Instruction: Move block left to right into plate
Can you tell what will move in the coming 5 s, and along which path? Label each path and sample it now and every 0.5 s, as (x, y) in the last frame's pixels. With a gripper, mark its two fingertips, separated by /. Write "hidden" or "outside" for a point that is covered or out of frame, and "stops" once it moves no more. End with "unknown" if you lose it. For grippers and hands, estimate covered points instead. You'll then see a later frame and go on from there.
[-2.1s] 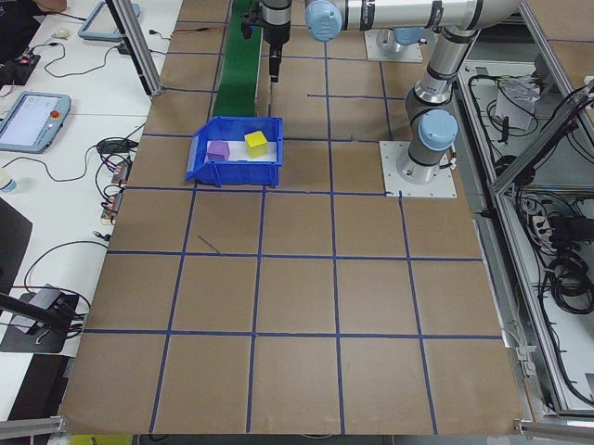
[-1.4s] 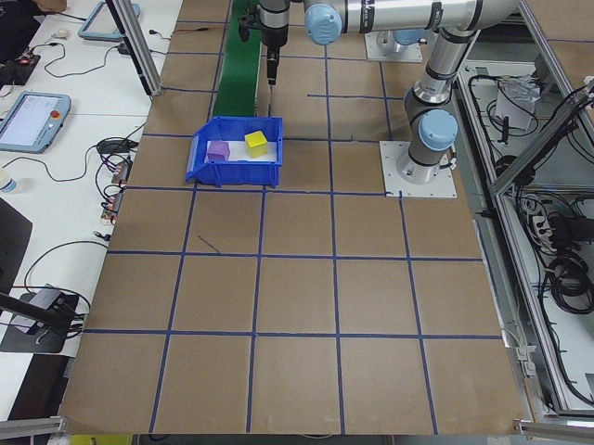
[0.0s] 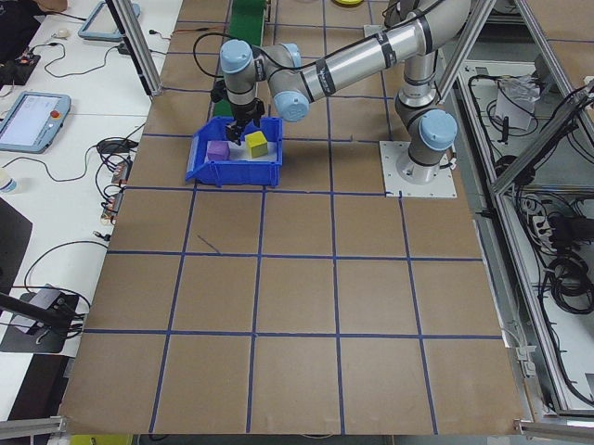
yellow block: (256, 144) (256, 144) (256, 144) (256, 144) (256, 144) (256, 144) (256, 144) (255, 145) (253, 143) (245, 129) (236, 108)
robot's left gripper: (239, 143)/(256, 127) (248, 149)/(264, 132) (251, 150)/(267, 134) (249, 152)/(264, 136) (248, 151)/(263, 135) (249, 152)/(264, 136) (251, 153)/(266, 137) (254, 152)/(264, 141) (251, 150)/(260, 140) (244, 133)/(254, 124) (232, 101)/(243, 93)

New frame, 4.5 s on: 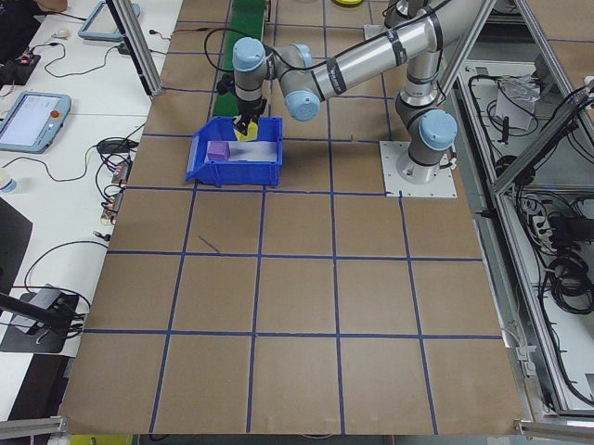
yellow block: (246, 131) (236, 110) (227, 89) (226, 88) (229, 94) (230, 96) (231, 90) (233, 84) (233, 78) (234, 71) (235, 66)
purple block: (218, 151) (218, 151) (218, 151) (218, 151) (218, 151) (218, 151) (218, 151) (218, 151) (218, 151) (218, 151) (215, 130)
robot's left gripper: (245, 135)/(254, 126) (233, 103)/(244, 95) (225, 87)/(235, 79) (224, 93)/(239, 81) (223, 95)/(240, 81) (217, 92)/(233, 79) (208, 122)/(224, 107) (210, 143)/(226, 128) (213, 154)/(226, 136) (217, 157)/(223, 147) (216, 152)/(220, 145)

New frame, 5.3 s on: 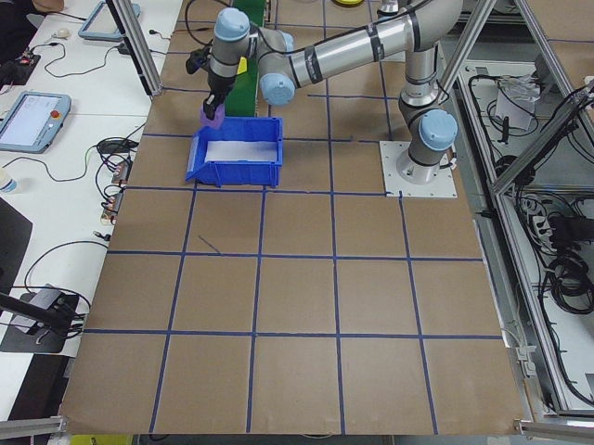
yellow block: (236, 63) (236, 58) (237, 54) hidden hidden (239, 39) (240, 35) (241, 31) (241, 26) (242, 22) (242, 17)
purple block: (213, 115) (215, 102) (219, 89) (227, 99) (228, 94) (229, 88) (230, 82) (231, 77) (232, 71) (233, 66) (234, 61)
robot's left gripper: (212, 125)/(217, 118) (216, 82)/(222, 76) (216, 89)/(224, 82) (222, 99)/(235, 85) (224, 89)/(238, 75) (252, 83)/(264, 69) (266, 87)/(275, 70) (264, 83)/(272, 66) (270, 81)/(276, 64) stops
robot's right gripper: outside outside outside (241, 6)/(242, 6) (241, 7)/(243, 7) (243, 5)/(245, 5) (244, 7)/(247, 8) (243, 9)/(245, 9) (241, 13)/(242, 12) (244, 18)/(245, 17) (247, 21)/(248, 18)

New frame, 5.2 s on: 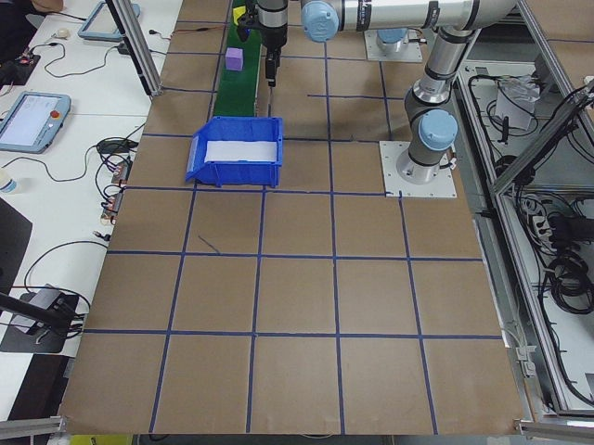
purple block: (234, 59) (235, 54) (236, 49) (237, 44) (238, 40) (239, 35) (239, 30) (239, 26) (240, 21) (241, 17) (241, 12)
robot's right gripper: (249, 22)/(249, 18) (249, 18)/(249, 17) (249, 14)/(249, 13) (252, 10)/(252, 9) outside outside outside outside outside outside outside

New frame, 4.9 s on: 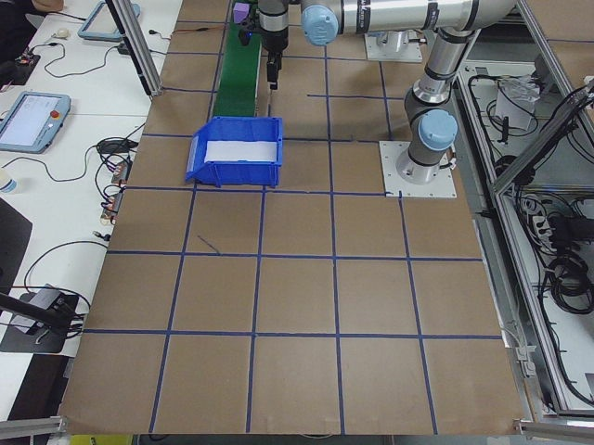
purple block: (241, 13) (242, 10) (243, 6) (243, 4) (244, 2) (244, 0) hidden hidden hidden hidden hidden

